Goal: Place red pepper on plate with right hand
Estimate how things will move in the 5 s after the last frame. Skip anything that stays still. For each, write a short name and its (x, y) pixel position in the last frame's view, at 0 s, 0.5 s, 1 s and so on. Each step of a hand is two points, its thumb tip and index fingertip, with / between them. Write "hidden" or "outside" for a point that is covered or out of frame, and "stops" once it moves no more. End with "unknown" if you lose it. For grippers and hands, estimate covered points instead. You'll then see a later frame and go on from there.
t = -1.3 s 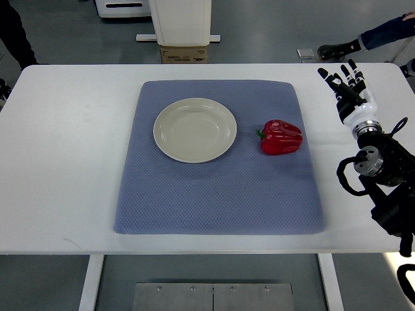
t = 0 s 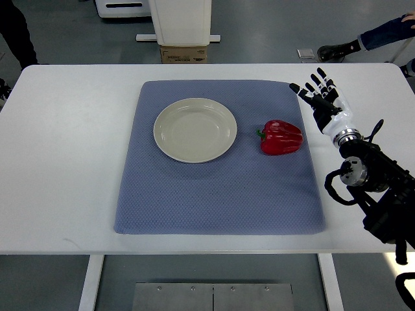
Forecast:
right robot hand: (291, 85)/(318, 69) (292, 83)/(319, 65) (290, 82)/(316, 63) (285, 82)/(309, 48) (277, 103)/(288, 52) (273, 127)/(272, 72) (273, 146)/(264, 91) (276, 156)/(261, 103) (279, 155)/(265, 103) (278, 152)/(265, 110) (279, 149)/(266, 116)

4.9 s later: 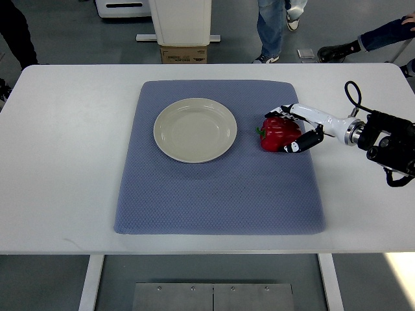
red bell pepper: (281, 134) (282, 133) (268, 100) (211, 104) (187, 118) (196, 124) (199, 129) (200, 132) stops
right robot hand: (278, 150)/(265, 116) (279, 148)/(268, 116) (265, 116)/(255, 81) (209, 119)/(196, 84) (184, 133)/(171, 98) (193, 138)/(182, 100) (194, 141)/(183, 93) (197, 137)/(189, 81) (210, 110)/(214, 55) (248, 82)/(271, 39) (276, 74)/(306, 49)

